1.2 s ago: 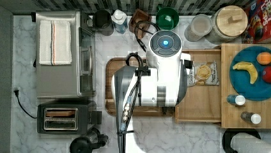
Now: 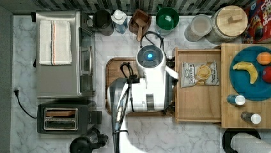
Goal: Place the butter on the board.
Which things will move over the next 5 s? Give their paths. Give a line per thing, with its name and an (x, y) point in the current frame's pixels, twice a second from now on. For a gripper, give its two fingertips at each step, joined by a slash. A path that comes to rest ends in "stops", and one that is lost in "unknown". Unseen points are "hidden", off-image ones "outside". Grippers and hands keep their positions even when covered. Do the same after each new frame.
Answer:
gripper: (154, 84)/(152, 81) (141, 95)/(140, 92) (133, 98)/(132, 95) (125, 91)/(125, 87) (123, 92)/(123, 89) (123, 93)/(123, 90) (127, 104)/(126, 100) (127, 111)/(125, 97) (128, 109)/(125, 92) (124, 102)/(120, 85) (124, 103)/(121, 85)

